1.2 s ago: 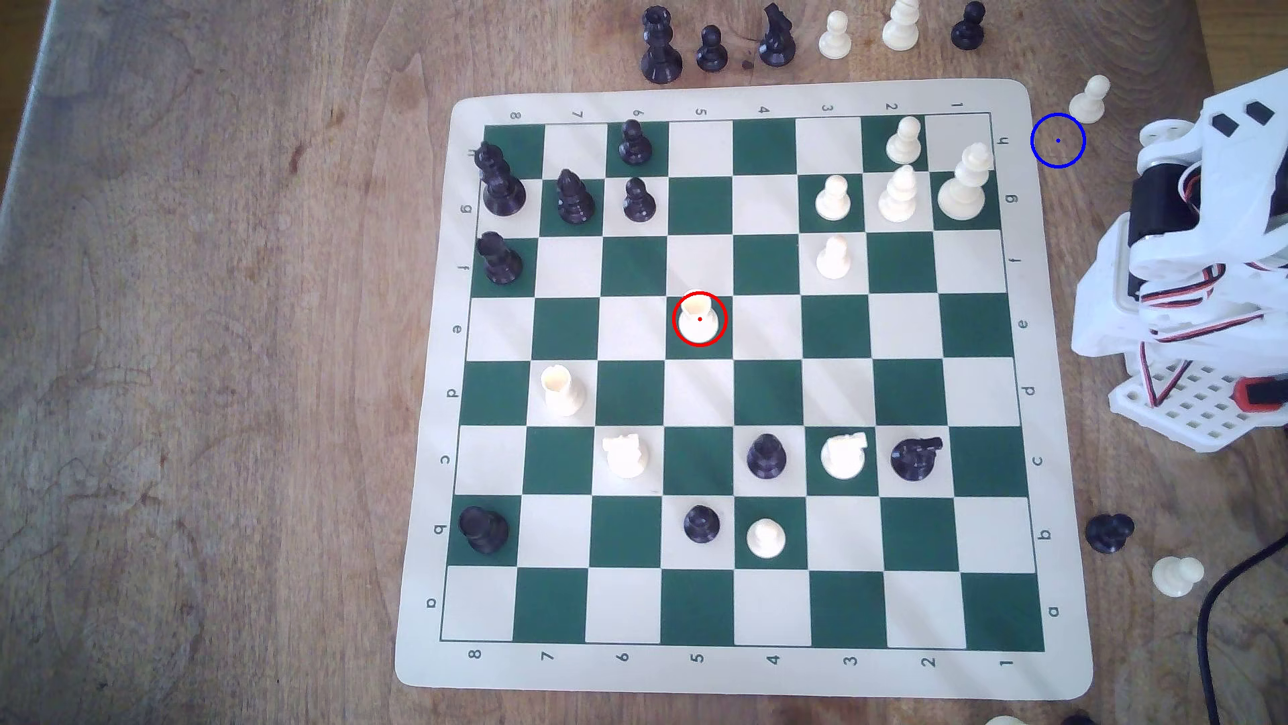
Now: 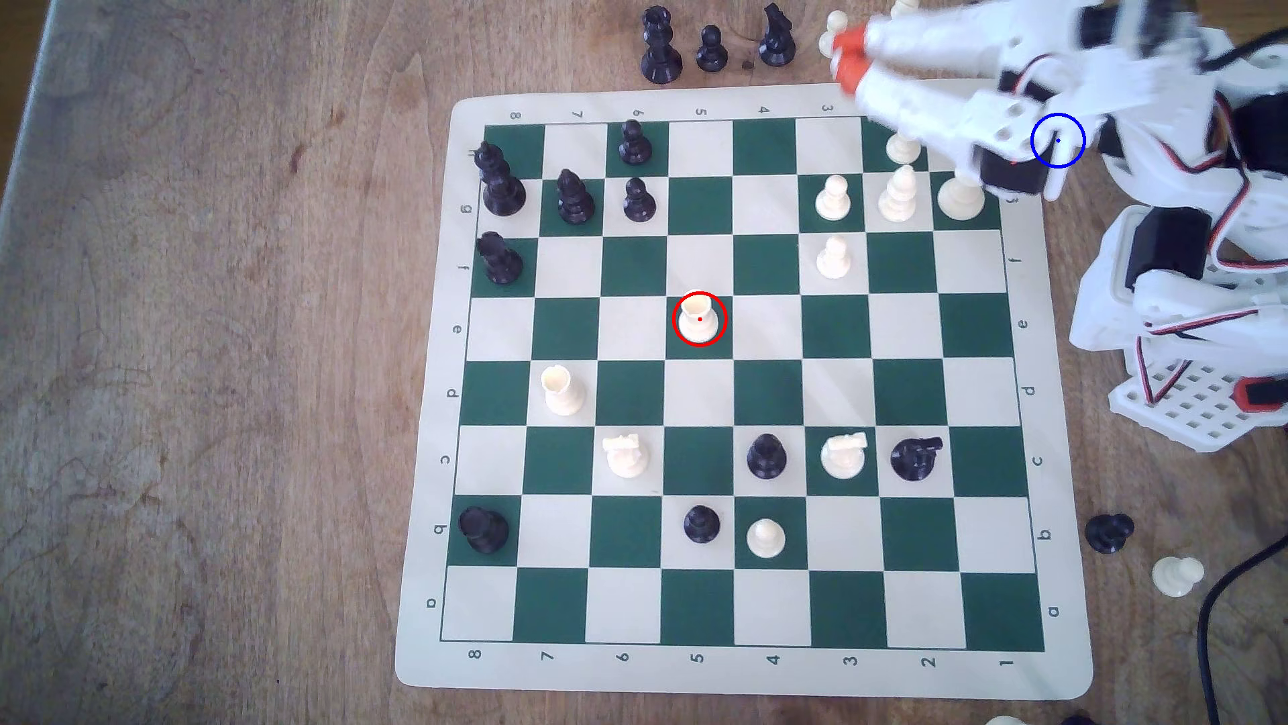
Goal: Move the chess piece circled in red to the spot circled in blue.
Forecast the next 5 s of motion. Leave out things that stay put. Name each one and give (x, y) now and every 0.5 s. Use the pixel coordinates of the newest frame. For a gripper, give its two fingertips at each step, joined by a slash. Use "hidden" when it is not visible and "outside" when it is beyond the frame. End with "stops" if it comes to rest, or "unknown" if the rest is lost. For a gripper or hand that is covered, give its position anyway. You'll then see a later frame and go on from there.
white rook: (696, 318) (696, 318) (696, 318) (696, 318) (696, 318) (696, 318) (696, 318) (696, 317) (719, 263) (819, 150) (954, 45)
gripper: (815, 67)/(815, 68) (743, 178)/(734, 220) (730, 244)/(719, 290) (722, 265)/(711, 312) (702, 282)/(692, 326) (695, 293)/(687, 329) (691, 305)/(685, 332) (690, 308)/(687, 325) (699, 271)/(697, 282) (800, 104)/(795, 114) (979, 17)/(970, 24)

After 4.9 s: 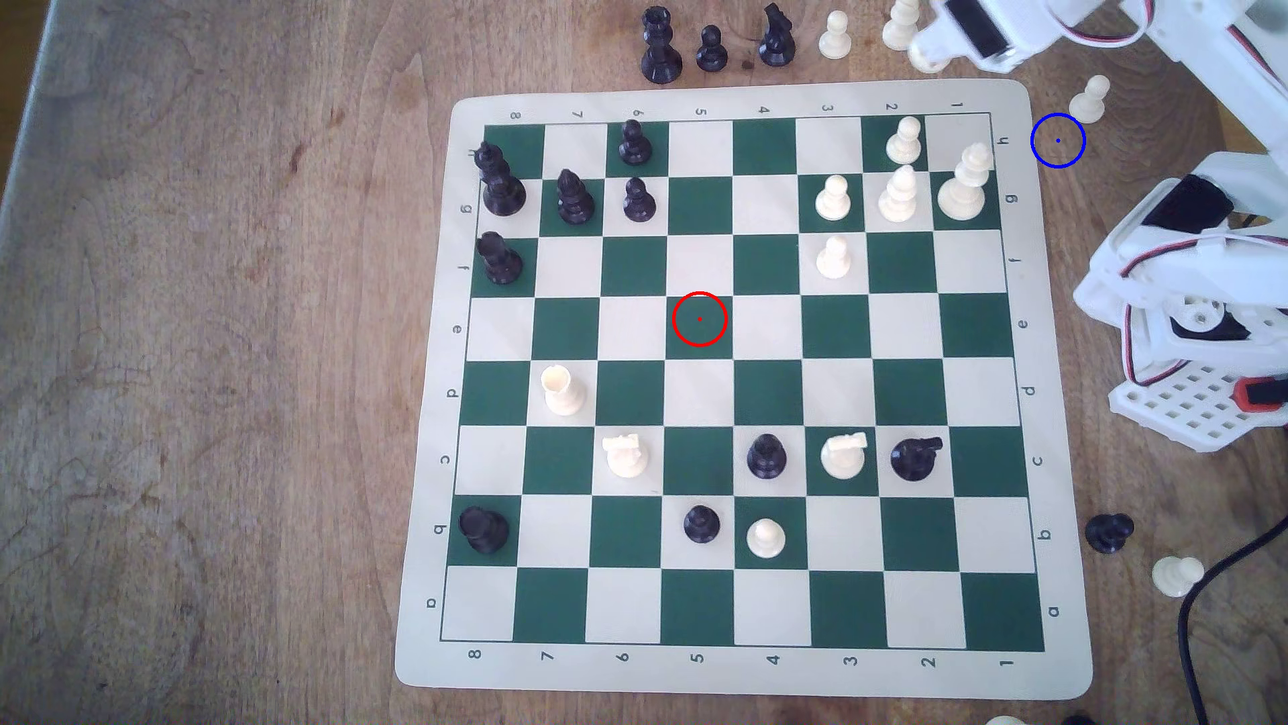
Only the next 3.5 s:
white rook: (932, 46) (1043, 40) (1054, 72) (1050, 93) (1054, 123) (1059, 137) stops
gripper: (944, 26)/(936, 35) (1055, 22)/(1045, 28) (1066, 52)/(1056, 58) (1057, 68)/(1047, 74) (1060, 93)/(1050, 99) (1064, 118)/(1054, 123) (1057, 107)/(1048, 112) (1056, 108)/(1020, 130)

